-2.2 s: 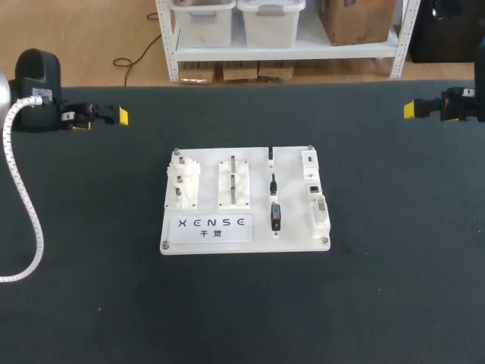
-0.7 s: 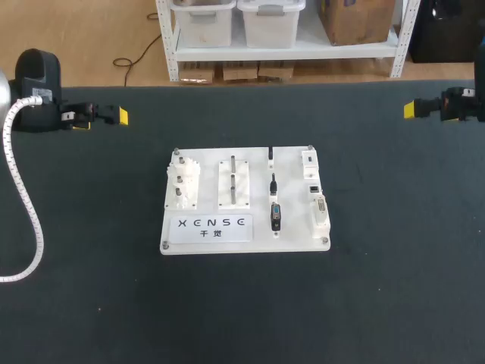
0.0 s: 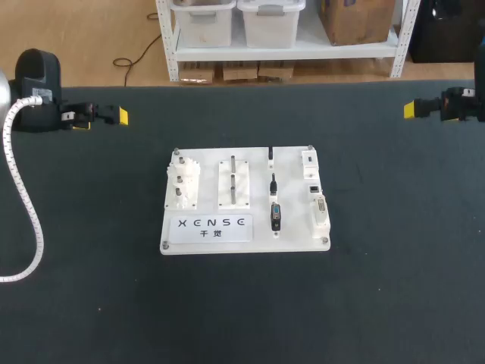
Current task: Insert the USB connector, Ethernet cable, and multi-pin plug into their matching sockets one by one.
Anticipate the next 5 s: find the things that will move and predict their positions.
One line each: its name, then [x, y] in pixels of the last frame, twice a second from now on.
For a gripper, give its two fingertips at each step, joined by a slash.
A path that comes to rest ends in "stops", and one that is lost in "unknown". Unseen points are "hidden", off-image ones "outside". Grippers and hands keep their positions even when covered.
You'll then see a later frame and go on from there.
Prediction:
robot's right gripper: [407, 113]/[441, 116] [407, 113]/[441, 116] [407, 113]/[441, 116] [407, 114]/[441, 116] [347, 92]/[384, 91] [285, 110]/[328, 112] [269, 139]/[312, 139] [267, 140]/[310, 142] [268, 146]/[311, 150] [260, 148]/[302, 152] [261, 151]/[291, 153]

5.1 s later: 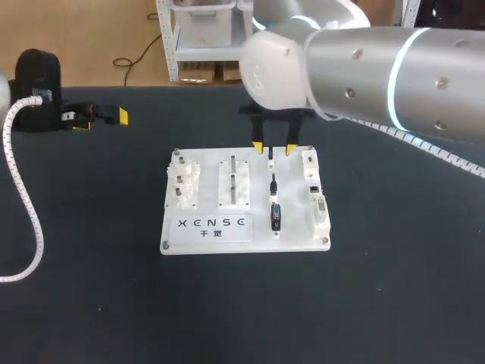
small black USB connector: [271, 154] [271, 154] [271, 154] [271, 153] [270, 151] [270, 143] [283, 143] [303, 150] [312, 155] stops
robot's right gripper: [264, 152]/[288, 154] [265, 159]/[282, 159] [269, 159]/[276, 159] [270, 157]/[274, 157] [269, 154]/[273, 154] [267, 144]/[271, 144] [282, 145]/[287, 144] [307, 152]/[311, 152] [314, 159]/[318, 159] [312, 158]/[316, 158] [309, 156]/[313, 156]

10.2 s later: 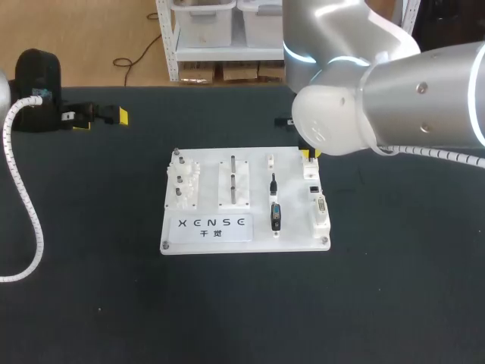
robot's right gripper: [311, 156]/[315, 156] [311, 156]/[316, 156] [313, 155]/[317, 155] [312, 154]/[317, 153] [310, 153]/[314, 153] [310, 156]/[315, 156] [312, 161]/[317, 161] [301, 153]/[326, 153] [278, 151]/[323, 152] [257, 168]/[303, 165] [253, 179]/[299, 178]

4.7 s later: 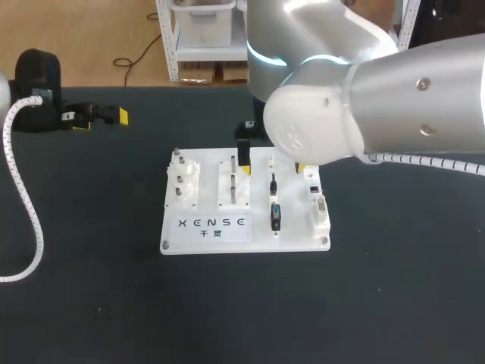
robot's right gripper: [253, 173]/[298, 170] [255, 183]/[301, 181] [255, 186]/[301, 185] [255, 186]/[301, 185] [259, 186]/[305, 183] [256, 191]/[301, 187] [264, 191]/[300, 189] [270, 193]/[292, 191] [273, 189]/[291, 187] [275, 190]/[282, 189] [276, 183]/[281, 182]

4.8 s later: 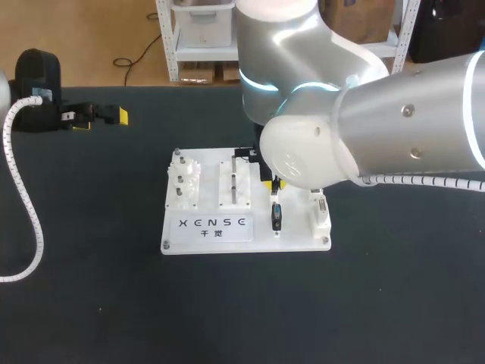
black Ethernet plug: [275, 185] [278, 182] [292, 182] [308, 182] [321, 183] [320, 180] [318, 178] stops
robot's right gripper: [274, 187]/[281, 186] [278, 182]/[283, 181] [293, 175]/[299, 175] [319, 187]/[324, 187] [322, 182]/[328, 182] [320, 179]/[325, 180] [317, 179]/[323, 180] stops

